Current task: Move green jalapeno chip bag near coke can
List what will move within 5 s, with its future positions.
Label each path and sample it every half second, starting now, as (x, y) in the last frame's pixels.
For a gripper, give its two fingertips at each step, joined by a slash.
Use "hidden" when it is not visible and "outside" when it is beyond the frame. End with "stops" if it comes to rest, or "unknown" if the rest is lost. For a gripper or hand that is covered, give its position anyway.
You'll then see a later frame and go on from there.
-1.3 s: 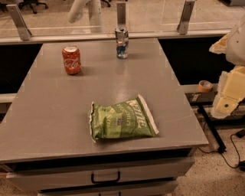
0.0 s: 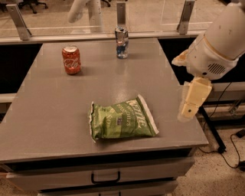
green jalapeno chip bag: (122, 120) (122, 120) (122, 120) (122, 120) (121, 124) (116, 121) (107, 99) (103, 83) (98, 70) stops
robot gripper: (173, 62)/(183, 119) (161, 71)/(174, 127) (149, 80)/(165, 136) (134, 96)/(149, 145) (127, 108)/(137, 141) (124, 109)/(128, 125) (118, 90)/(119, 97) (114, 75)/(115, 81) (108, 64)/(108, 69) (106, 62)/(107, 68) (110, 56)/(109, 76)

